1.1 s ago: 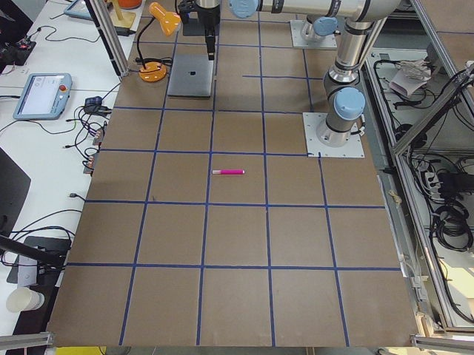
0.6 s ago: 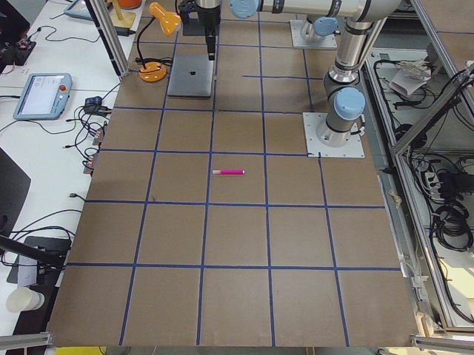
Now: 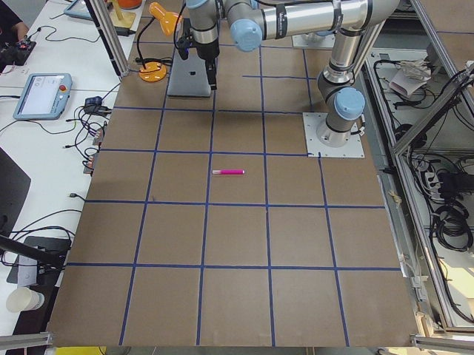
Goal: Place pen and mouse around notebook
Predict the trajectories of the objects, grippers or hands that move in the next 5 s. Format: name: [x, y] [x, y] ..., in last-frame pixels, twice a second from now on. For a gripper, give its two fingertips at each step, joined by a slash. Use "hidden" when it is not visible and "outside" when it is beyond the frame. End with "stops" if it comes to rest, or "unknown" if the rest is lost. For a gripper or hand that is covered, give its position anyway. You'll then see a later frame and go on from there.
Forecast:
pink pen: [228, 172] [228, 172] [228, 172] [228, 172] [228, 172] [227, 164] [225, 147] [231, 122] [238, 94] [243, 75] [243, 74]
left gripper: [213, 89]/[213, 87] [219, 138]/[219, 134] [224, 172]/[224, 167] [226, 174]/[226, 169] [228, 175]/[228, 170] [229, 167]/[228, 161] [230, 148]/[228, 144] [235, 122]/[232, 119] [241, 94]/[238, 92] [246, 72]/[242, 72] [248, 67]/[243, 66]

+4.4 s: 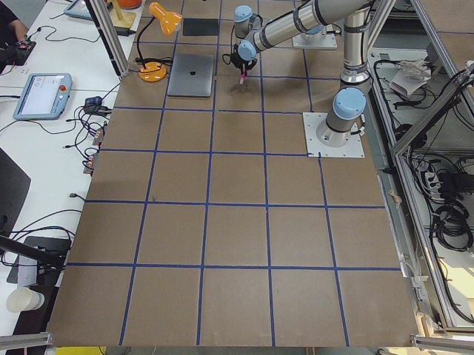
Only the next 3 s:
left gripper: [245, 74]/[241, 73] [247, 69]/[243, 68] [250, 63]/[244, 63] [245, 56]/[241, 55] [238, 49]/[236, 47] [228, 55]/[228, 52] [229, 58]/[229, 55]
right gripper: outside outside [203, 28]/[203, 21] [208, 24]/[208, 17] [214, 18]/[214, 13] outside outside

